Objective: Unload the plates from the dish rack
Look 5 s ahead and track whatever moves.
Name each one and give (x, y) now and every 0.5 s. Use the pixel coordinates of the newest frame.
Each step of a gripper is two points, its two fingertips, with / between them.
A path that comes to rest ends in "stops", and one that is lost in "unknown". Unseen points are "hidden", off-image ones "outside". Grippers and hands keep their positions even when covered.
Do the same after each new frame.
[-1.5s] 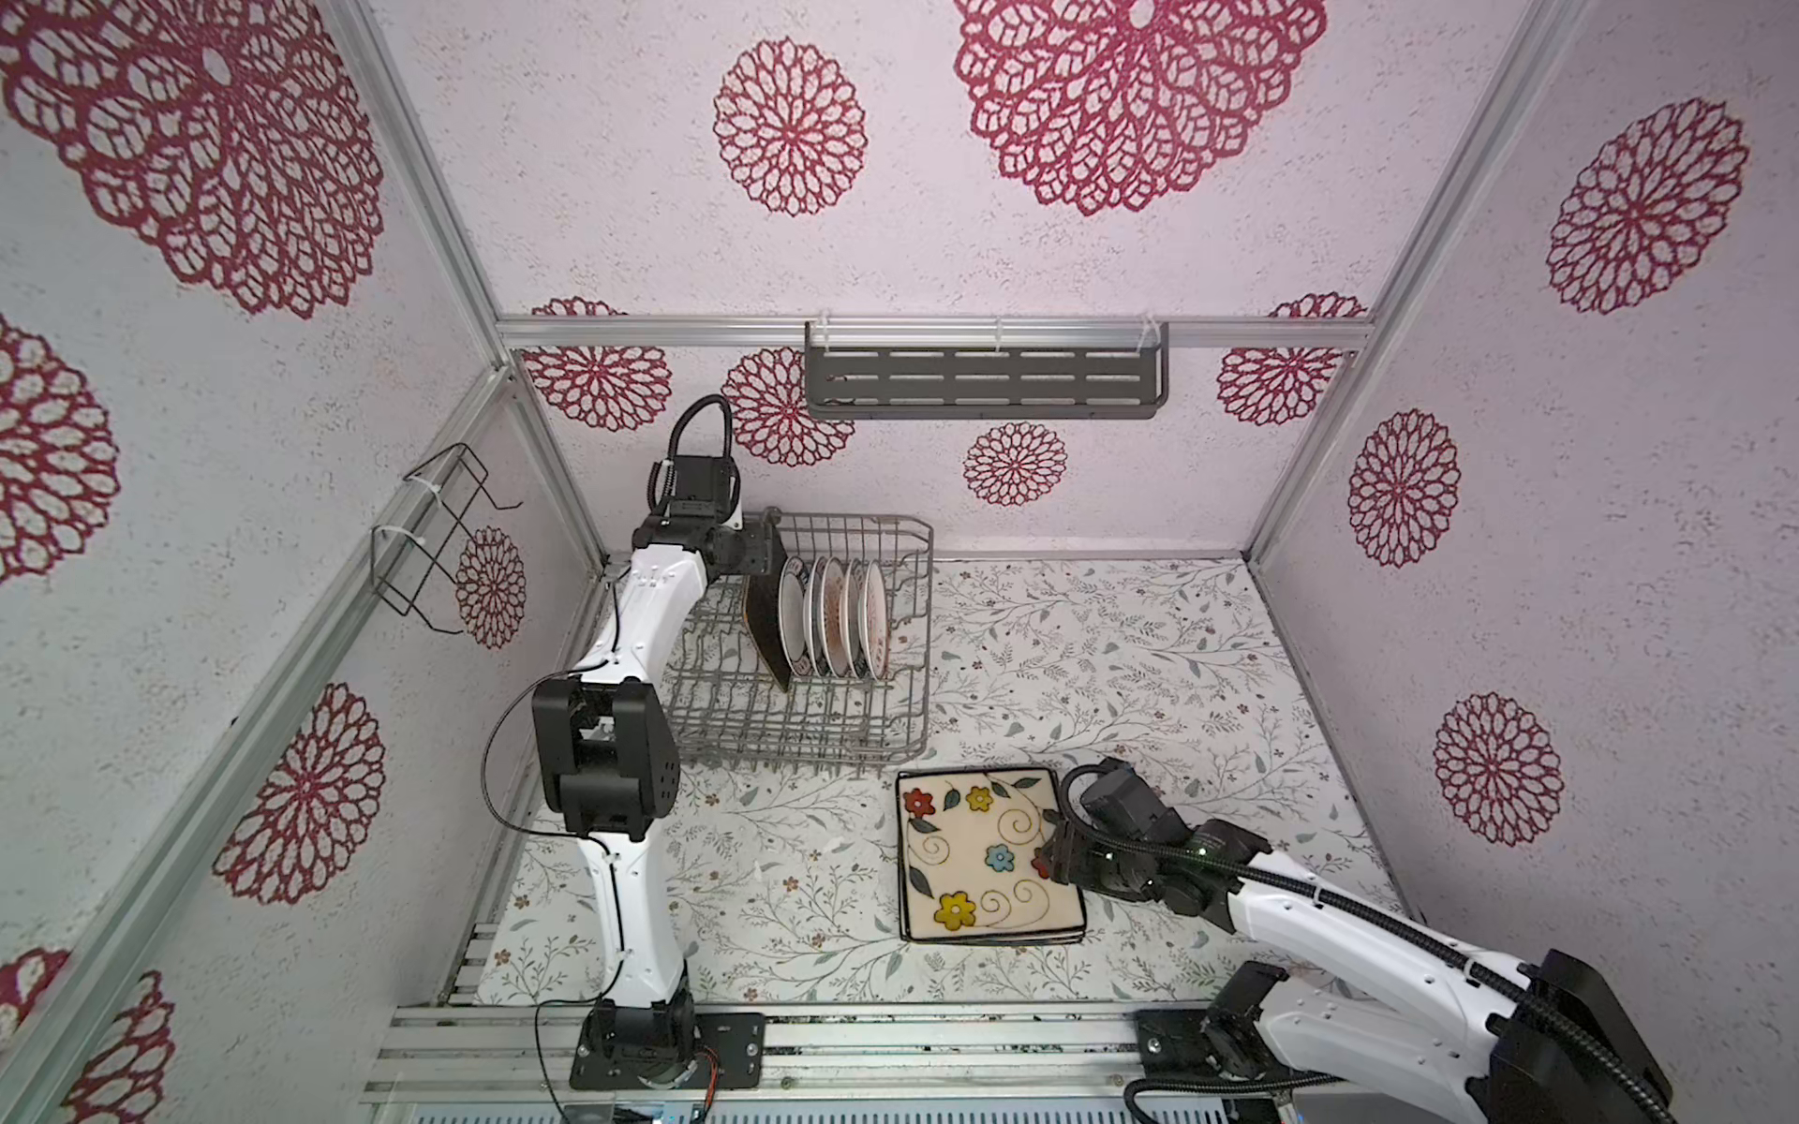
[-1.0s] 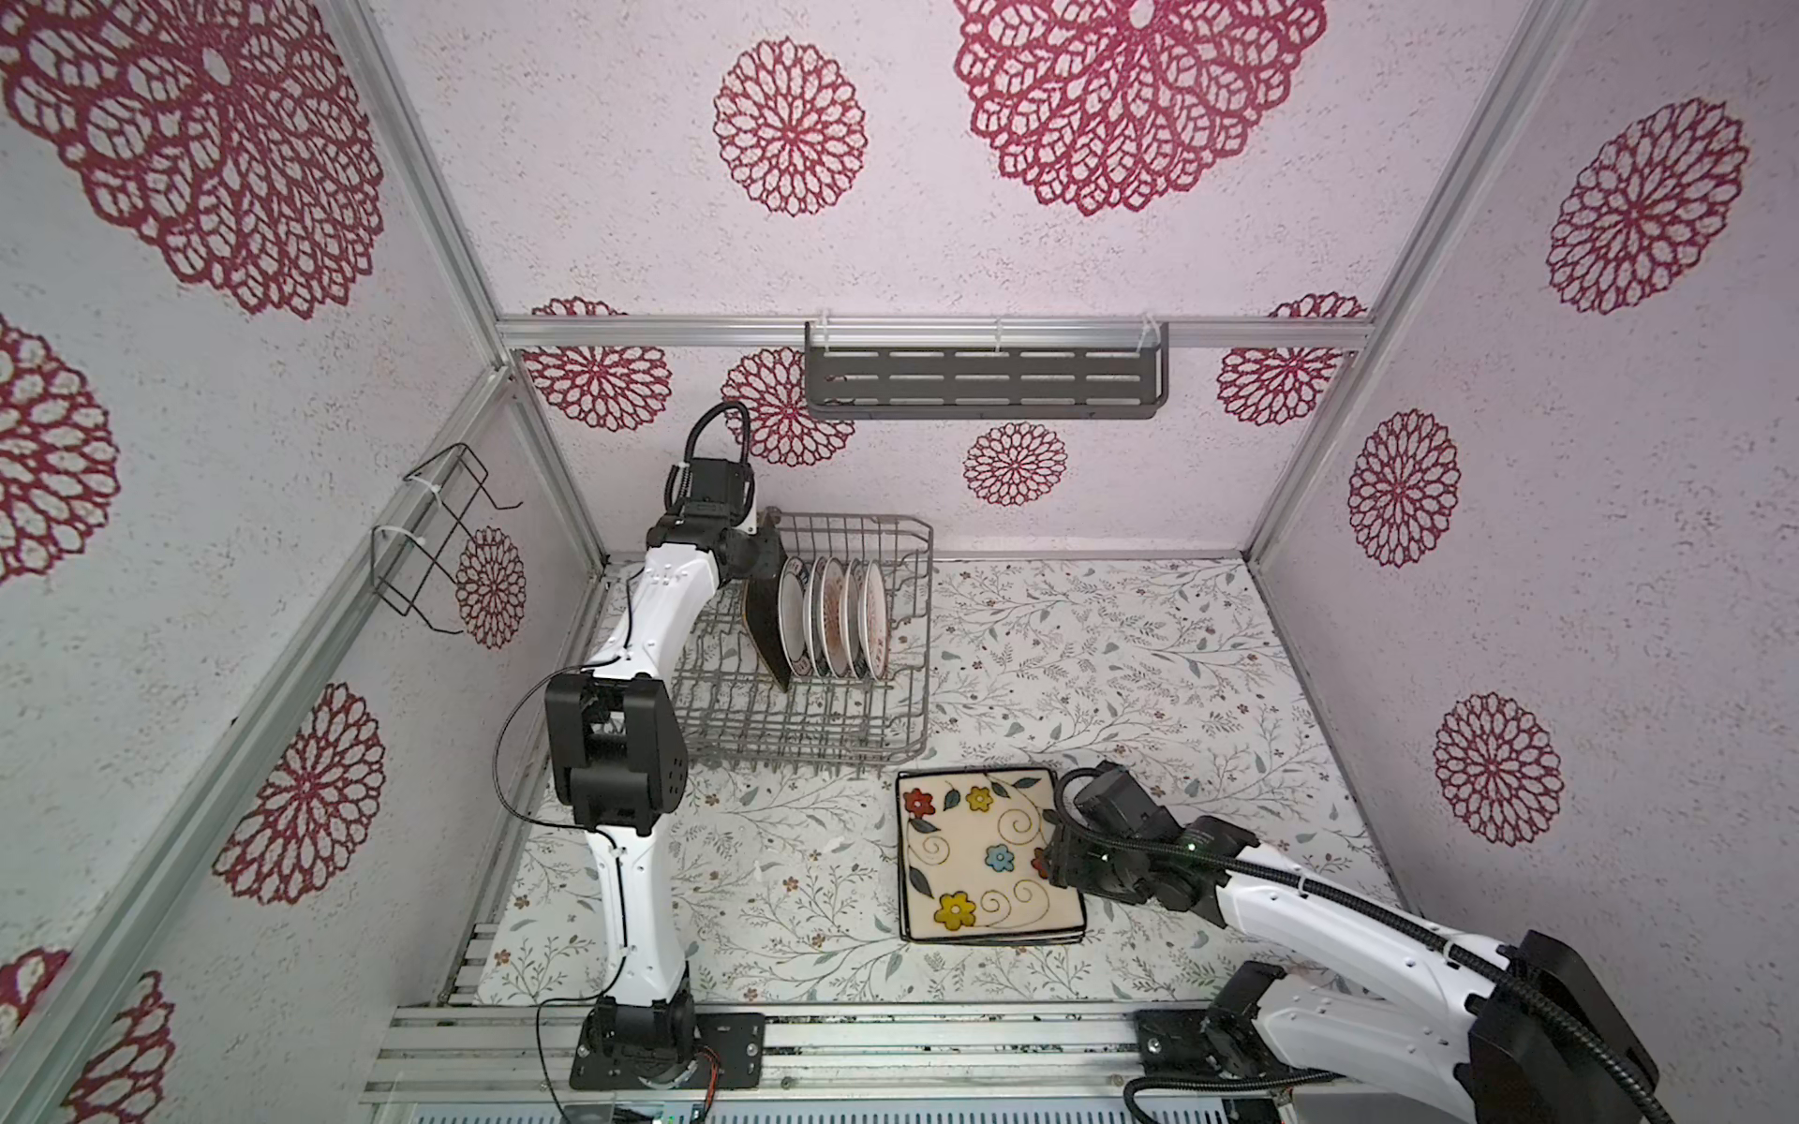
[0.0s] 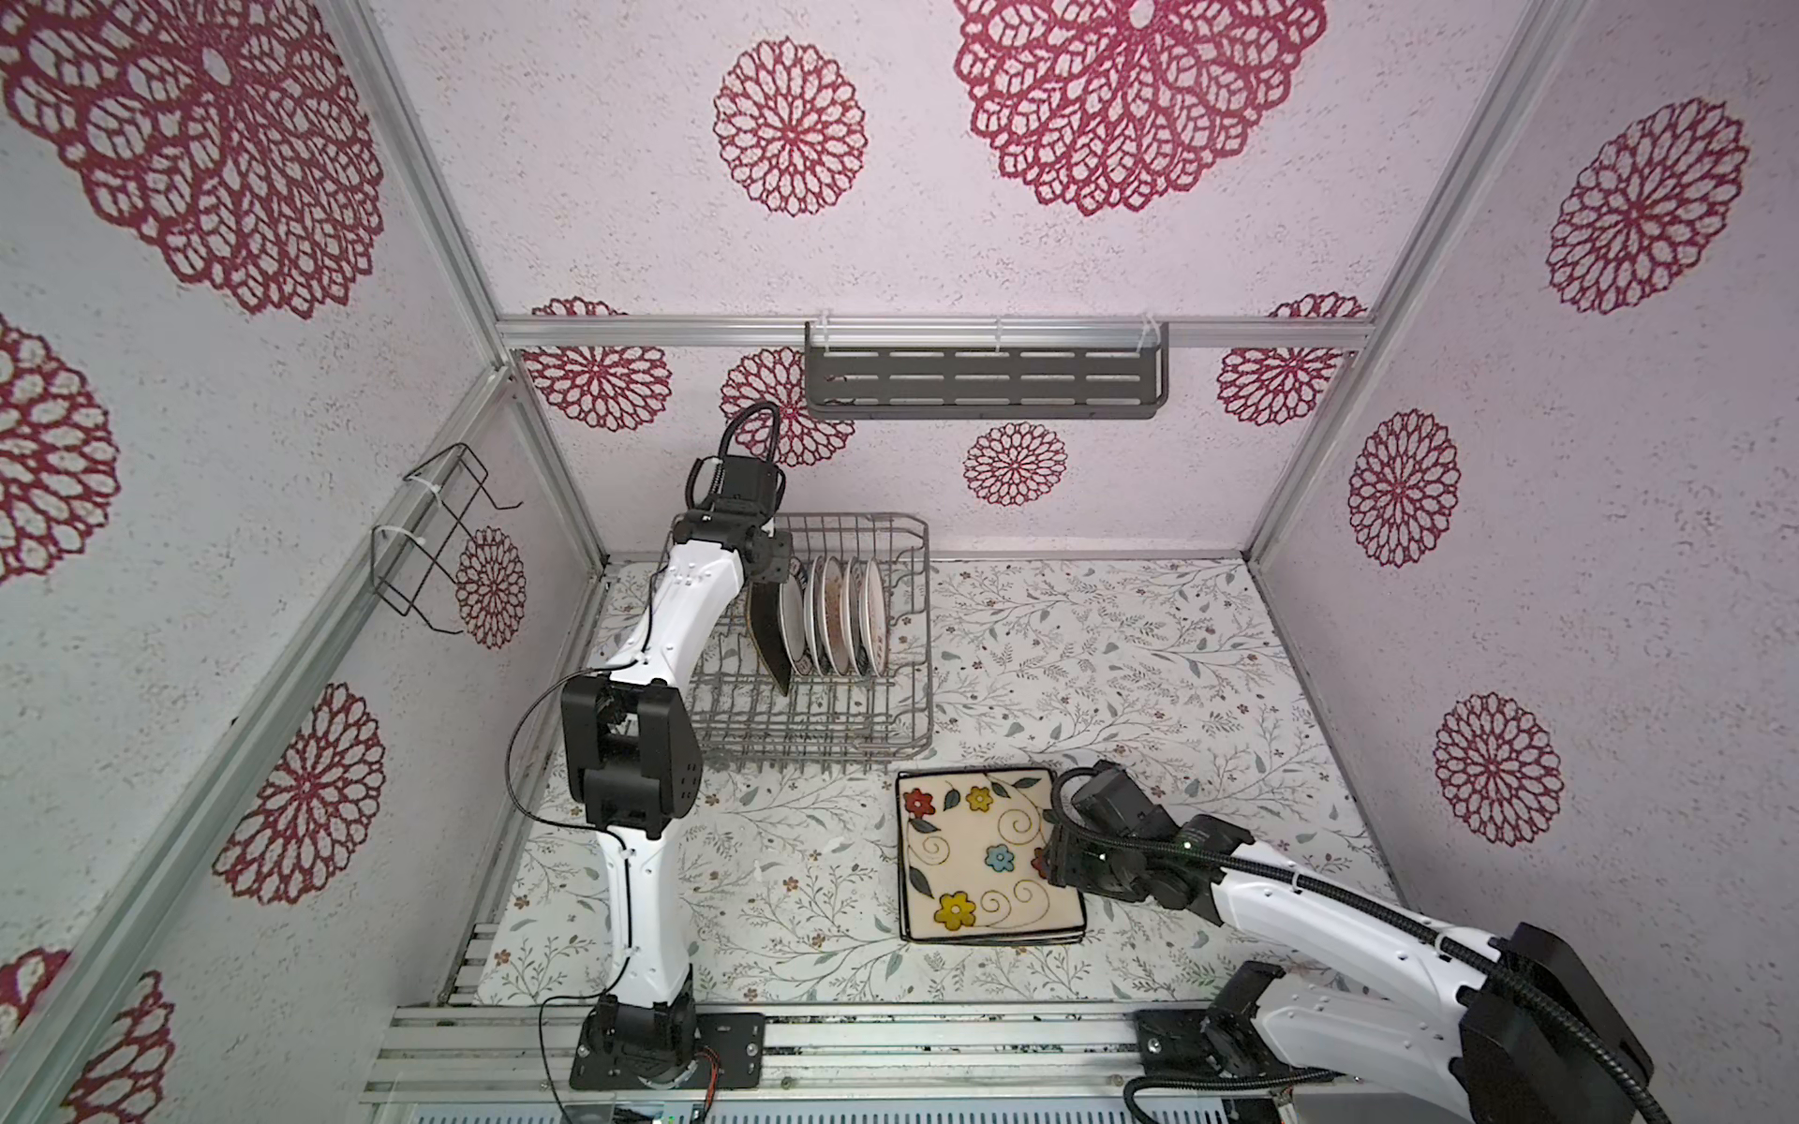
dark square plate: (770, 621) (763, 598) (755, 576) (762, 590) (793, 658) (824, 691) (852, 736) (887, 781) (907, 799) (923, 811) (929, 815)
robot's left gripper: (752, 557)/(757, 557) (737, 524)/(742, 525) (722, 485)/(728, 485) (720, 547)/(725, 547) (743, 622)/(748, 621) (772, 656)/(776, 655) (798, 701)/(802, 700) (837, 748)/(840, 746) (854, 762)/(858, 760) (866, 778)/(870, 776) (874, 781)/(877, 780)
robot's right gripper: (1042, 861)/(1085, 871) (1043, 858)/(1086, 867) (1047, 850)/(1091, 857) (1024, 821)/(1068, 822) (1008, 790)/(1055, 790) (1002, 794)/(1049, 796) (979, 787)/(1023, 787) (971, 798)/(1011, 796) (979, 806)/(1022, 806) (989, 804)/(1035, 805) (1002, 815)/(1051, 821)

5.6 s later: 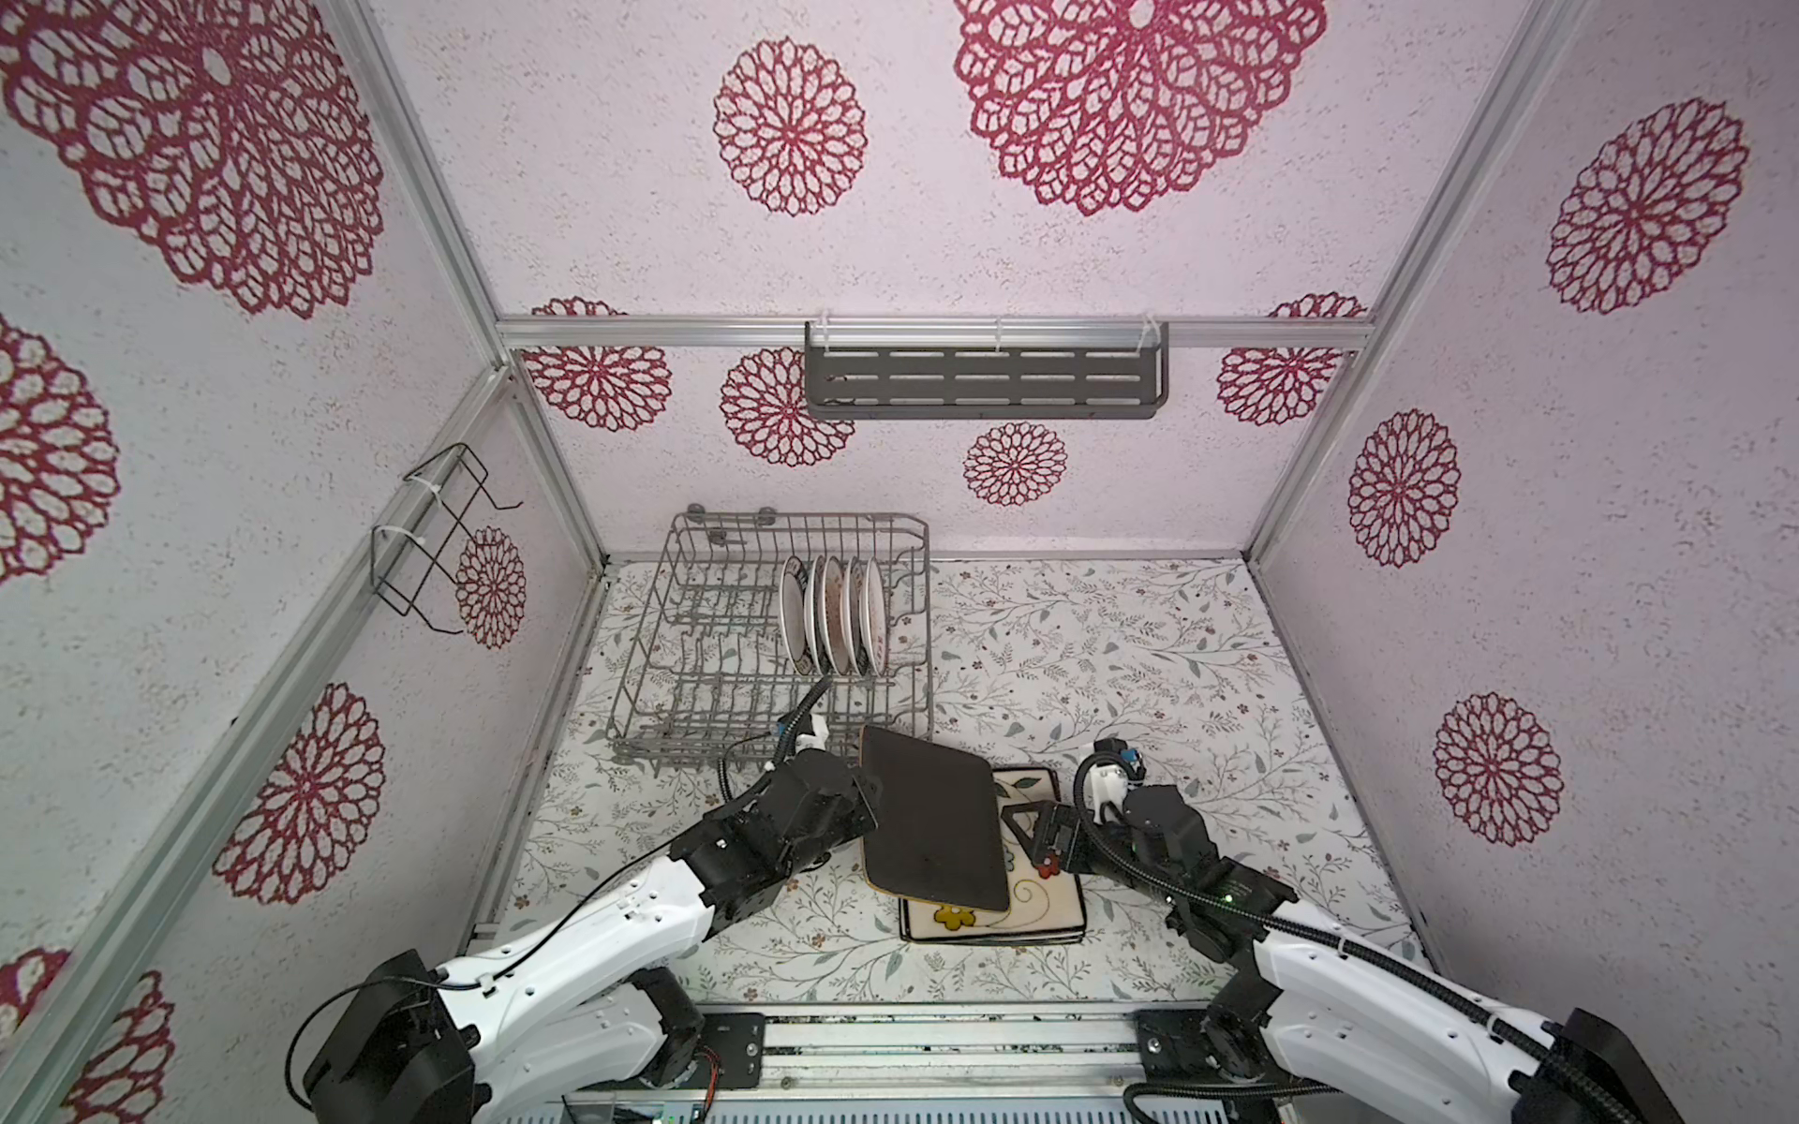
dark square plate: (933, 818) (936, 822) (937, 832) (938, 843) (940, 852) (945, 854) (949, 856) (956, 857) (970, 855) (987, 854) (989, 851)
robot's left gripper: (875, 787)/(879, 785) (876, 794)/(880, 792) (877, 809)/(880, 807) (878, 816)/(882, 814) (867, 837)/(876, 831) (865, 846)/(877, 840) (866, 850)/(890, 838) (878, 844)/(905, 833) (891, 843)/(920, 834) (902, 835)/(932, 828) (902, 832)/(932, 826)

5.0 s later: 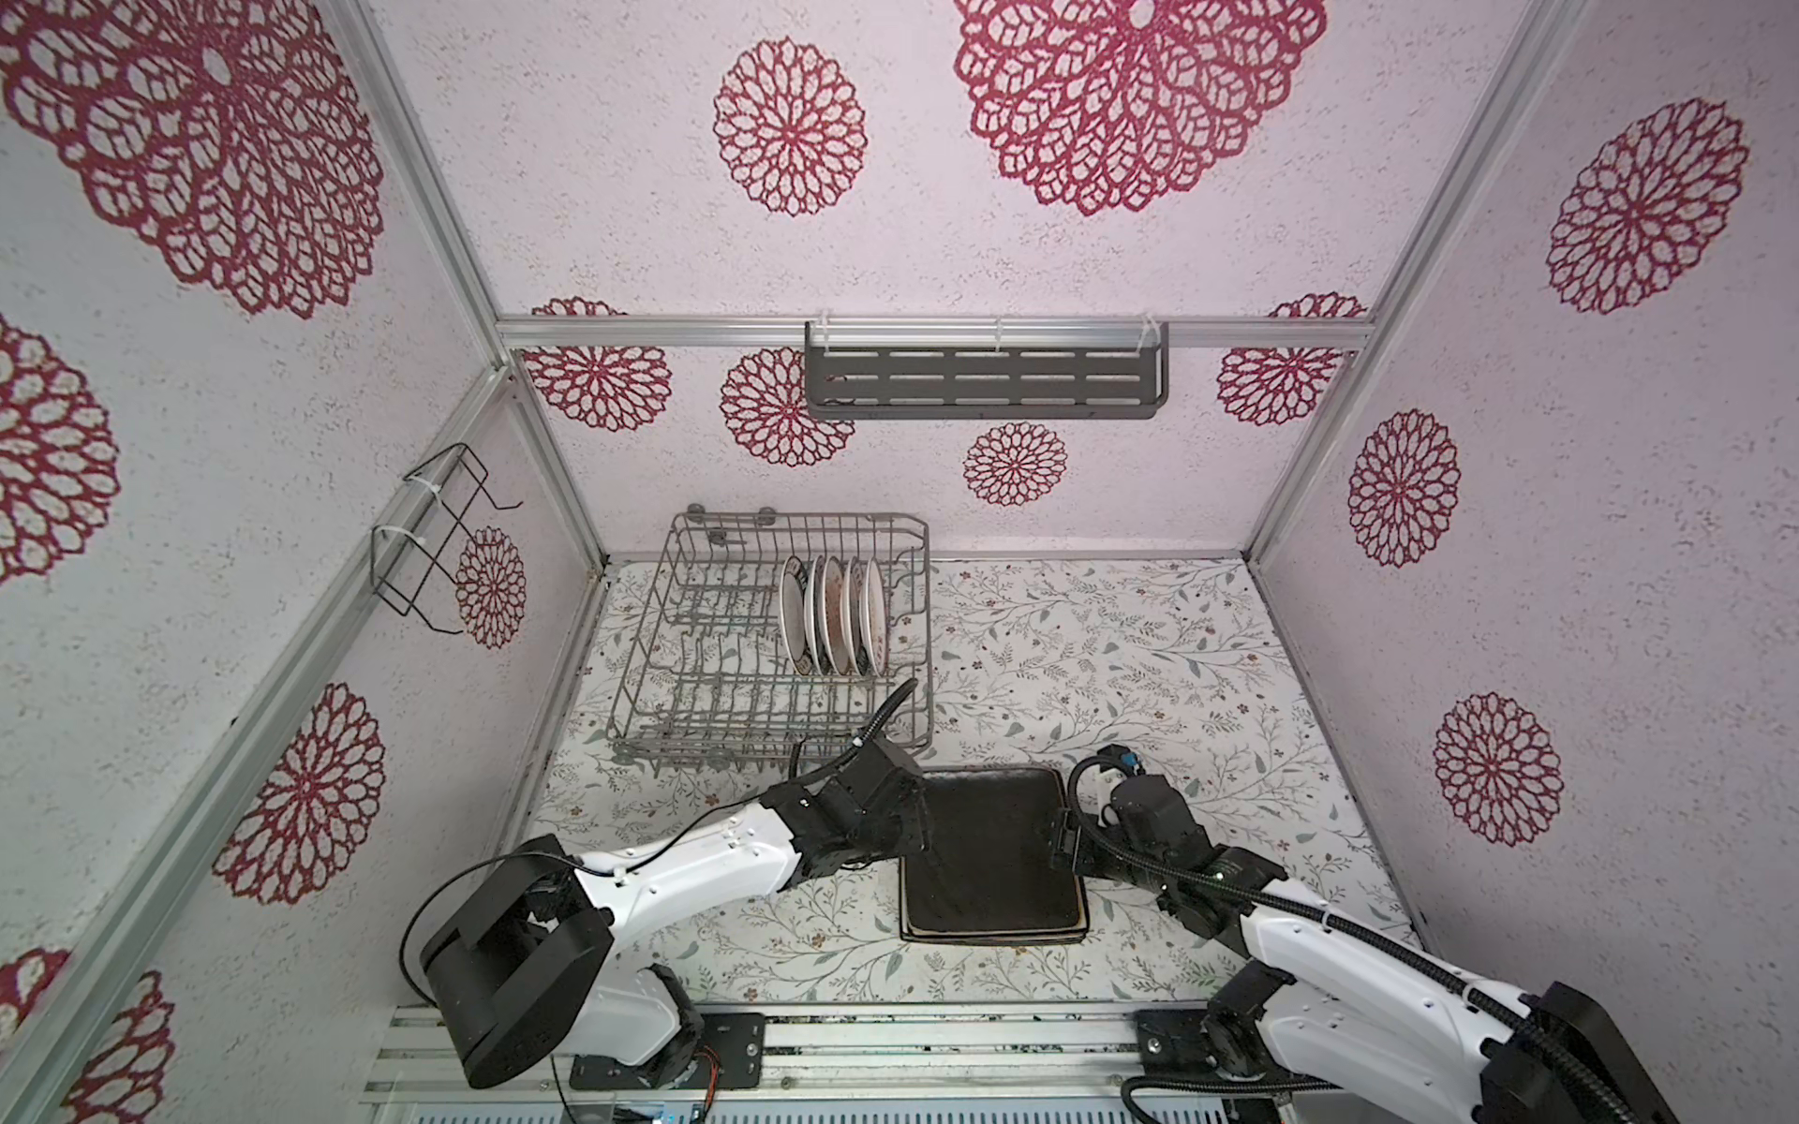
robot's left gripper: (902, 832)/(932, 826) (901, 831)/(932, 825) (900, 832)/(930, 827) (901, 834)/(931, 830) (895, 825)/(927, 821) (849, 746)/(896, 745) (759, 716)/(827, 704) (721, 679)/(785, 660) (736, 636)/(790, 620) (747, 609)/(795, 595) (758, 604)/(788, 596)
robot's right gripper: (1029, 830)/(1071, 837) (1034, 833)/(1071, 839) (1038, 834)/(1070, 839) (1041, 834)/(1070, 839) (1024, 820)/(1077, 827) (1033, 767)/(1108, 766) (962, 673)/(1043, 650) (872, 645)/(945, 605) (845, 651)/(910, 607) (875, 617)/(936, 584) (882, 618)/(939, 588)

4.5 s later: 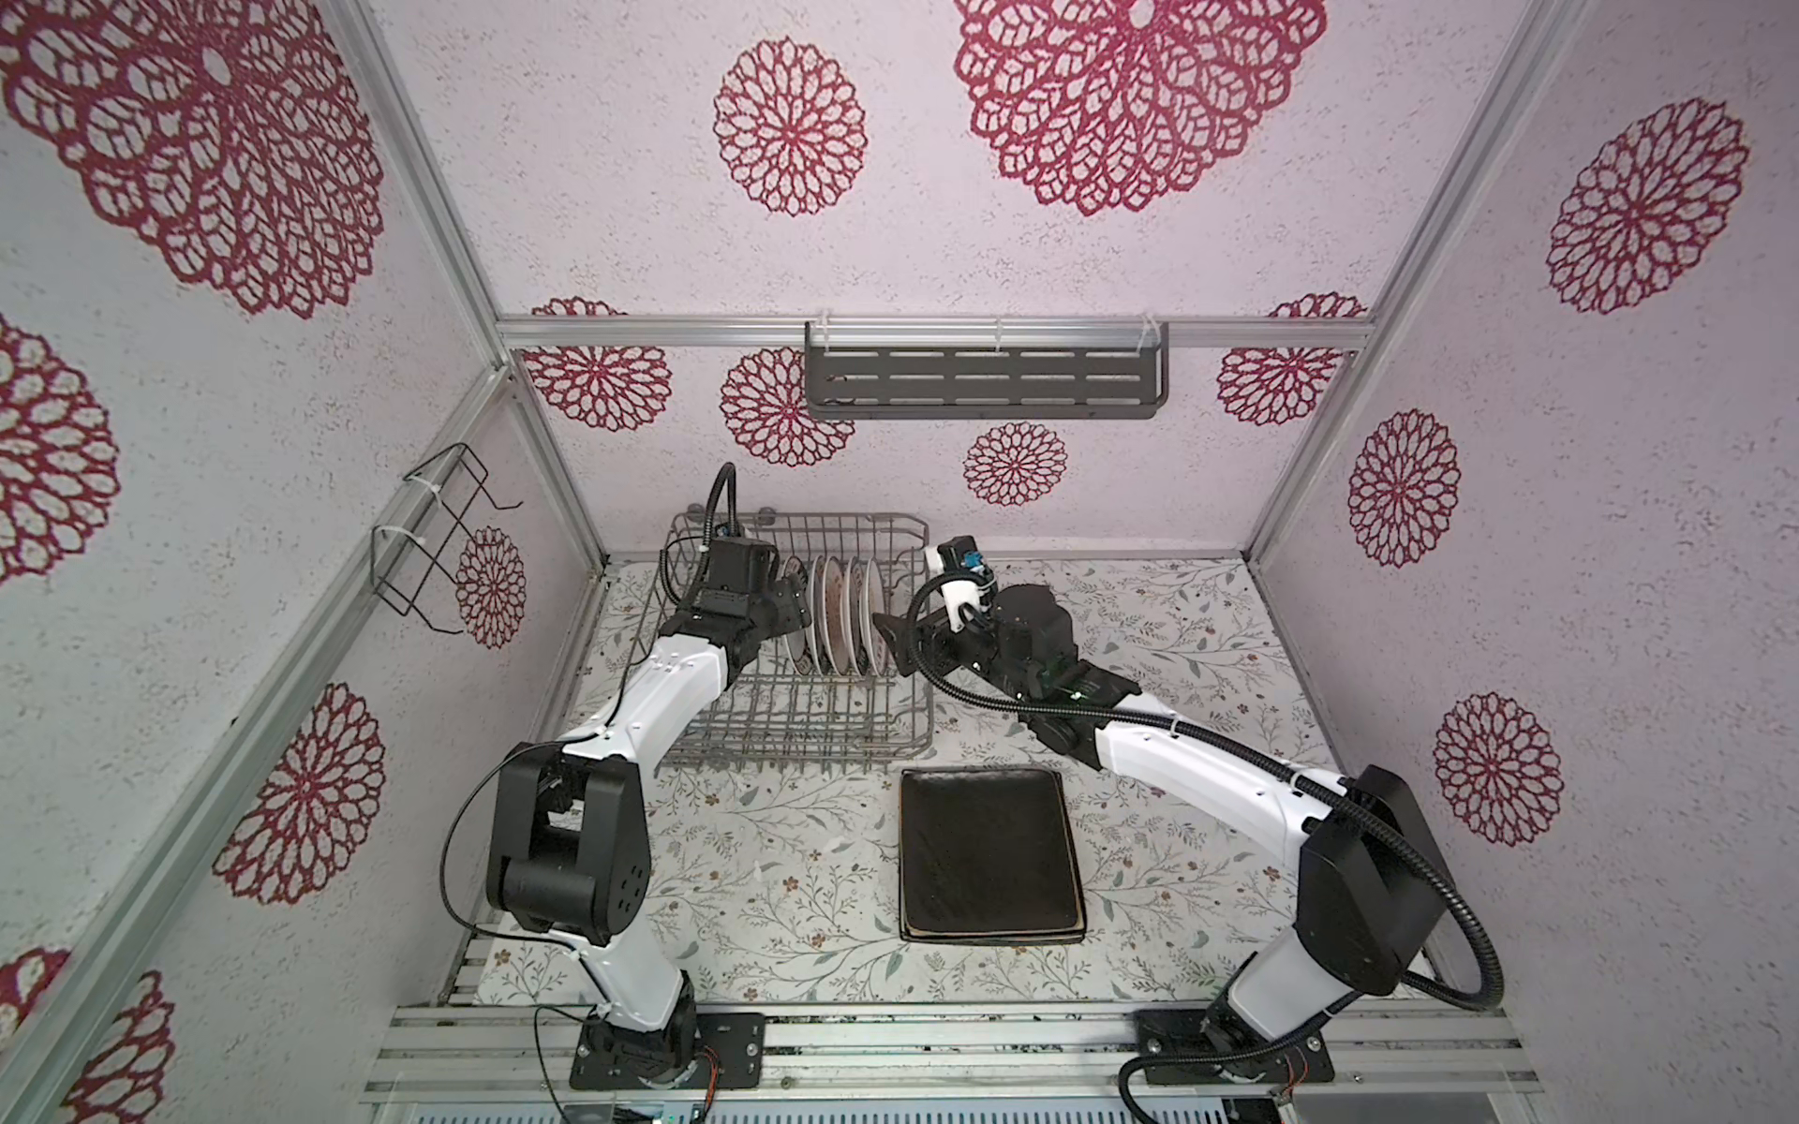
white plate with teal rim: (793, 618) (793, 618) (793, 618) (793, 618) (793, 616) (790, 602) (799, 592) (799, 585) (743, 521) (708, 530) (689, 546)
set of white round plates: (846, 618) (846, 618) (846, 618) (846, 618) (846, 618) (851, 618) (879, 625) stops
robot's left gripper: (747, 609)/(795, 595) (758, 604)/(788, 596) (773, 597)/(783, 595) (772, 592)/(778, 591) (778, 591)/(783, 591) (774, 568)/(778, 568) (791, 540)/(794, 540) (786, 539)/(788, 540) (728, 498)/(731, 498) (675, 528)/(678, 528) (654, 536)/(657, 536)
robot's right gripper: (875, 617)/(936, 584) (882, 618)/(939, 588) (890, 613)/(945, 584) (892, 612)/(948, 583) (900, 629)/(955, 602) (917, 633)/(972, 607) (927, 637)/(983, 612) (943, 629)/(998, 607) (938, 594)/(972, 604) (919, 588)/(959, 605) (901, 598)/(944, 611)

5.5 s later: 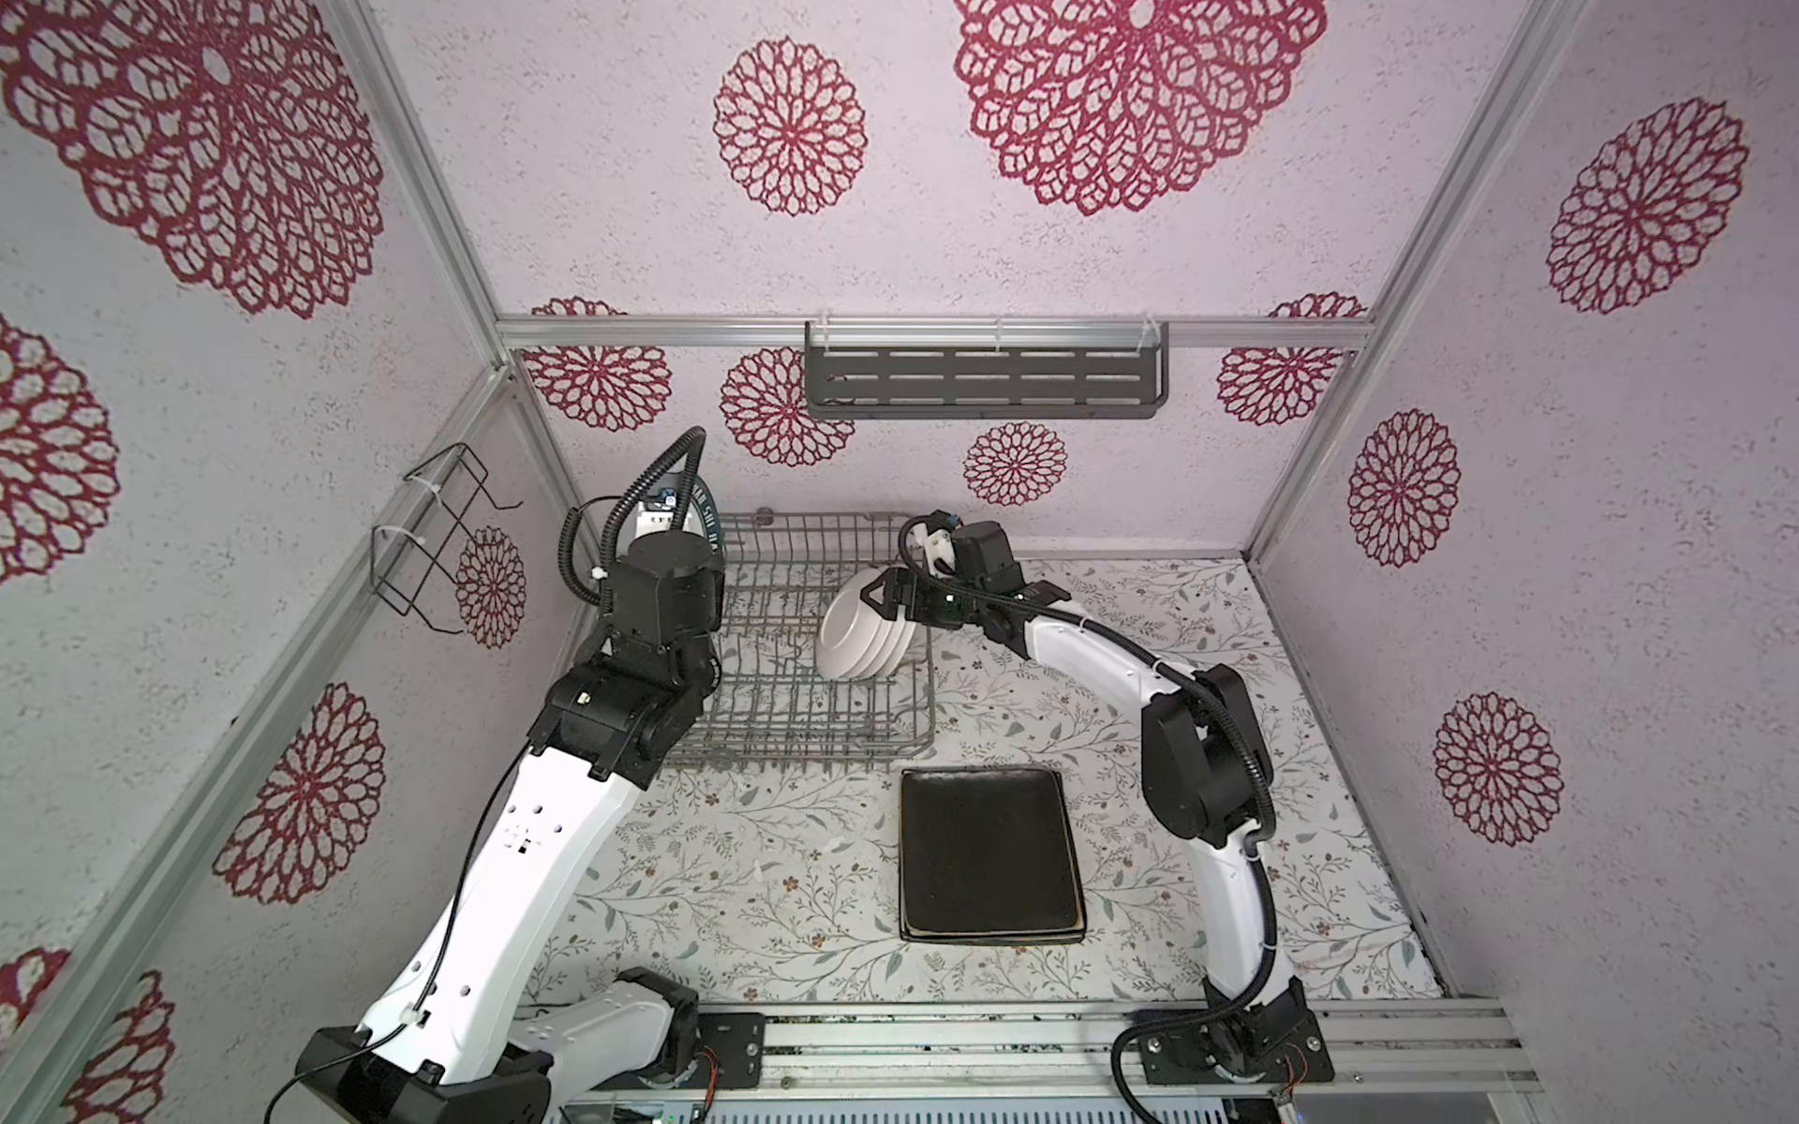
white plate with teal rim: (678, 548) (661, 551) (661, 554) (661, 555) (662, 556) (665, 558) (667, 560) (675, 562) (703, 562) (753, 561) (801, 558)
robot's left gripper: (646, 550)/(650, 550) (626, 554)/(630, 553) (625, 562)/(628, 561) (622, 561)/(626, 561) (621, 561)/(625, 561) (622, 561)/(625, 561) (628, 564)/(631, 564) (630, 564)/(633, 564) (654, 561)/(658, 561) (699, 555)/(703, 554) (741, 548)/(744, 548)
robot's right gripper: (862, 593)/(907, 601) (842, 595)/(888, 600) (831, 599)/(877, 603) (819, 600)/(864, 604) (816, 597)/(861, 602) (819, 602)/(861, 603) (820, 611)/(864, 610) (834, 609)/(883, 607) (856, 609)/(908, 602) (882, 593)/(927, 580) (879, 586)/(913, 570)

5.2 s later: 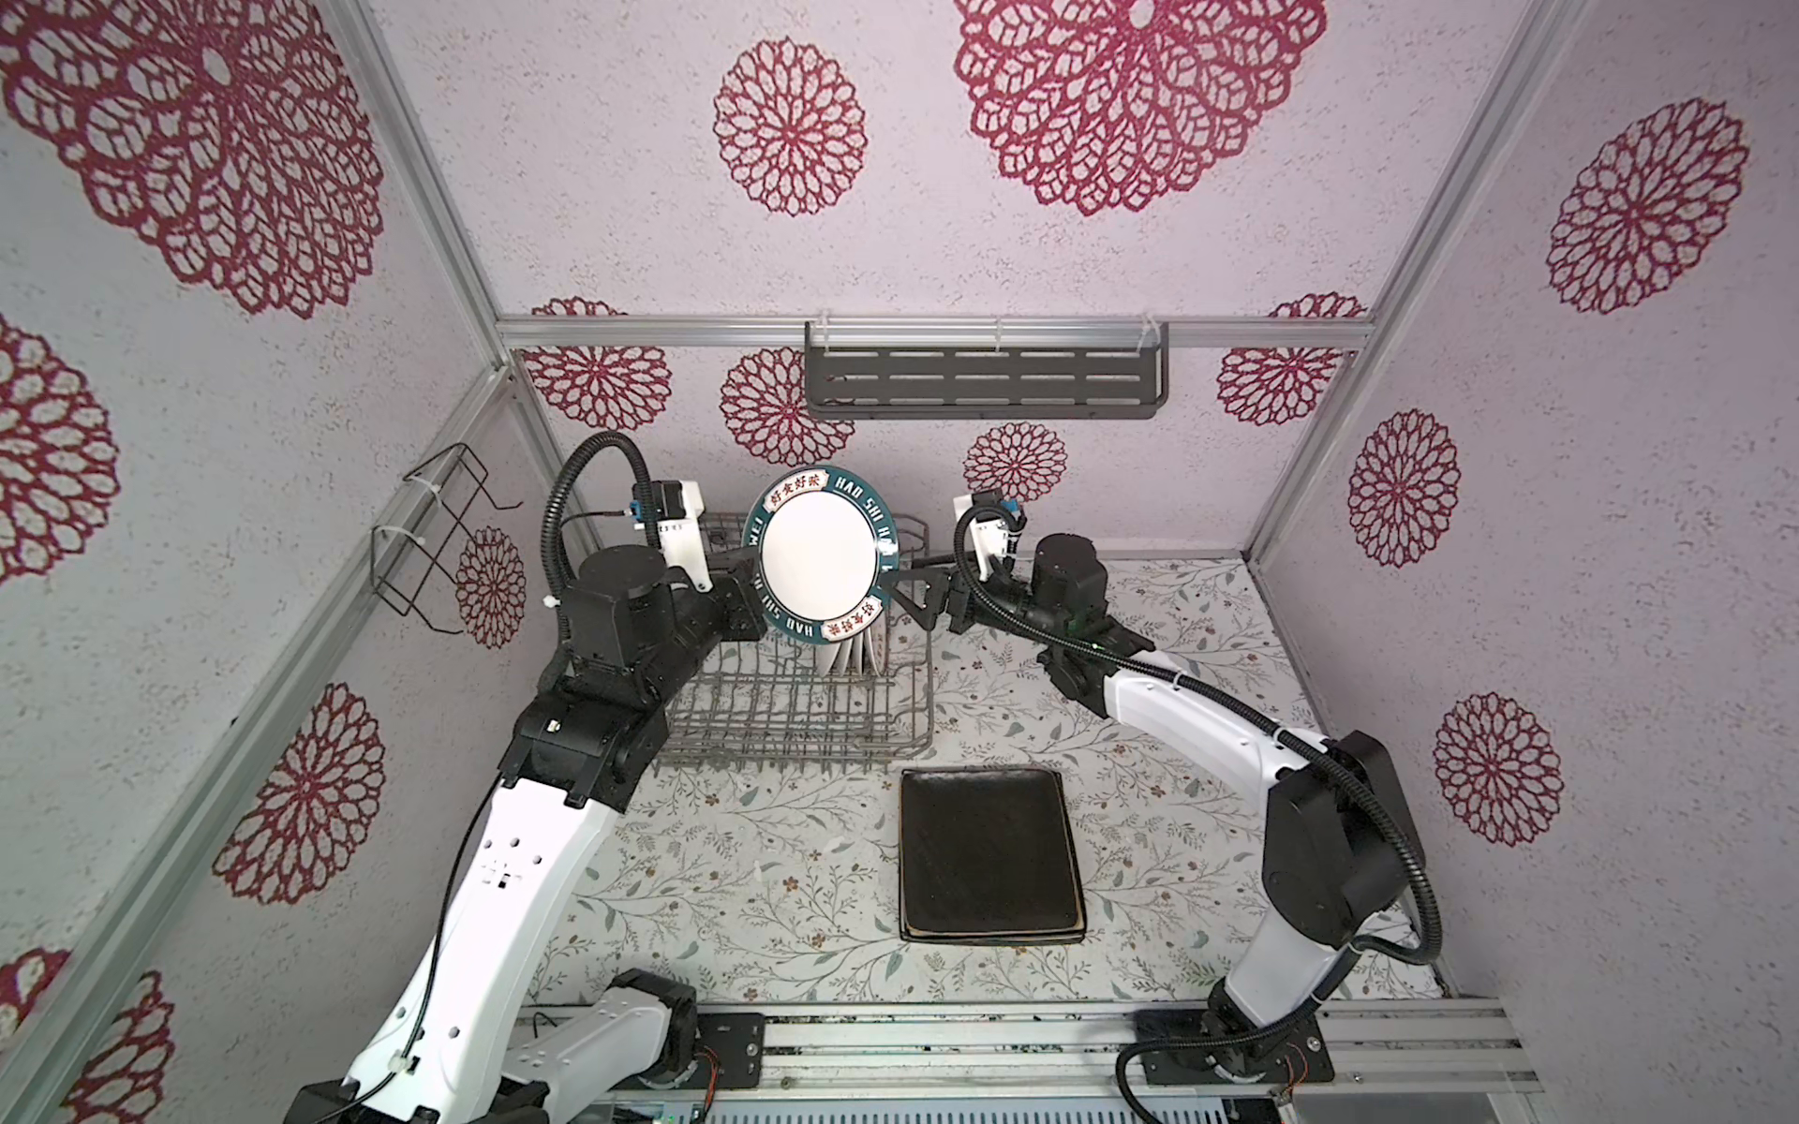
white plate with teal rim: (821, 556) (838, 562) (838, 562) (847, 567) (847, 572) (898, 572) (971, 575) (1022, 600) (1029, 630) (1027, 647) (1029, 649)
robot's left gripper: (751, 552)/(753, 552) (768, 558)/(770, 558) (772, 558)/(774, 558) (777, 562)/(780, 562) (765, 565)/(784, 562) (742, 563)/(812, 552) (731, 566)/(806, 559) (739, 592)/(810, 598) (742, 598)/(812, 605) (746, 603)/(814, 611) (752, 612)/(819, 624)
robot's right gripper: (883, 577)/(914, 563) (889, 565)/(908, 556) (894, 563)/(904, 559) (903, 565)/(906, 563) (907, 565)/(909, 564) (930, 572)/(931, 571) (1033, 583)/(1035, 584) (1075, 623)/(1078, 626) (1073, 654)/(1075, 656) (1072, 672)/(1074, 674) (1072, 670)/(1076, 674)

